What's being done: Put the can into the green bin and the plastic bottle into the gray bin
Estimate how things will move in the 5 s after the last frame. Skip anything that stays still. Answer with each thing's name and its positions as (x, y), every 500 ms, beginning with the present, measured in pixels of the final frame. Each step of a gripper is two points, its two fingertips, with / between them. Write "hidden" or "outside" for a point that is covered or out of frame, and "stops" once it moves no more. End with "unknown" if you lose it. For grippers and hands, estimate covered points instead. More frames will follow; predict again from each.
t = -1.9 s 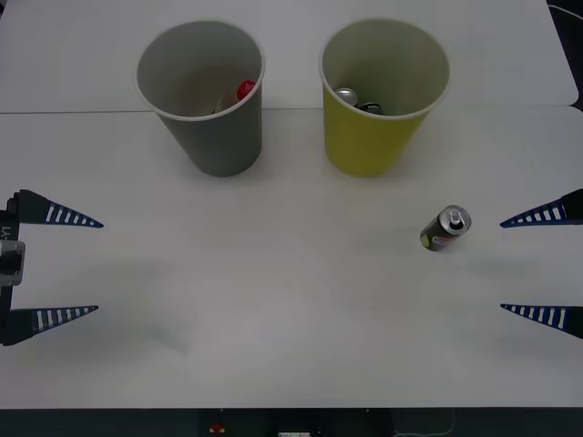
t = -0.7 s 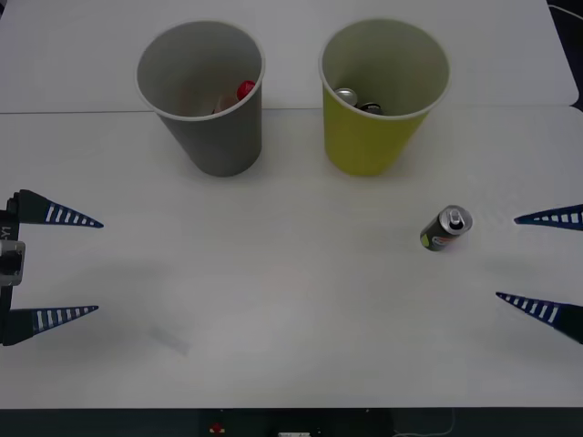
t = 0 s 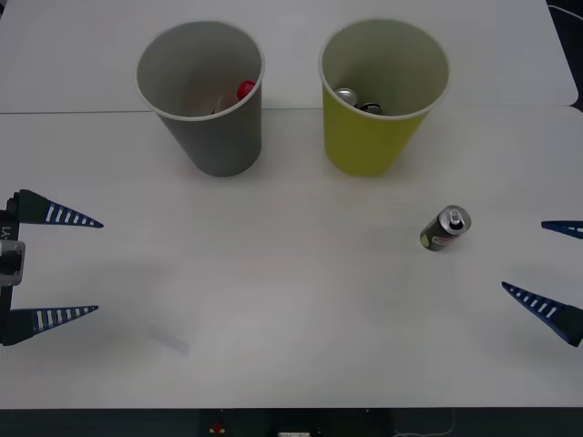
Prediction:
black Pepsi can: (445, 229) (445, 229) (445, 229) (445, 229) (445, 229) (446, 228) (448, 229) (451, 230) (464, 228) (478, 215) (481, 182)
robot's right gripper: (508, 282)/(544, 226) (497, 273)/(538, 230) (476, 260)/(516, 224) (450, 255)/(487, 222) (423, 242)/(460, 212) (410, 237)/(445, 208) (423, 225)/(429, 219) (428, 226)/(430, 223) (441, 229)/(443, 226) (455, 211)/(457, 208) (458, 181)/(461, 178)

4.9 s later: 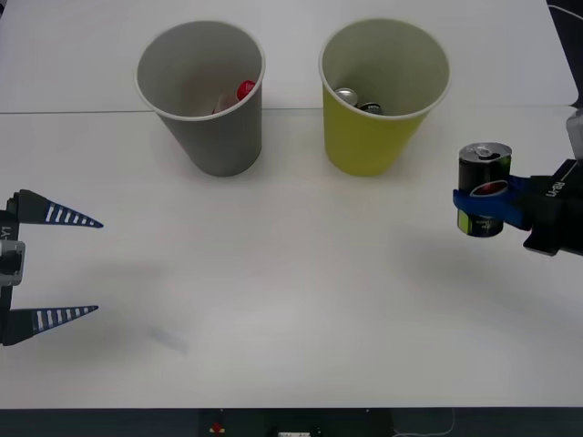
black Pepsi can: (483, 189) (472, 138) (461, 87) (447, 40) (422, 31) (407, 65) hidden hidden hidden hidden hidden
robot's right gripper: (457, 185)/(460, 183) (463, 139)/(466, 137) (448, 81)/(451, 79) (425, 41)/(428, 39) (405, 28)/(408, 26) (392, 48)/(420, 32) (382, 51)/(424, 26) (378, 44)/(420, 14) (396, 78)/(436, 30) (441, 154)/(471, 87) (484, 221)/(502, 145)

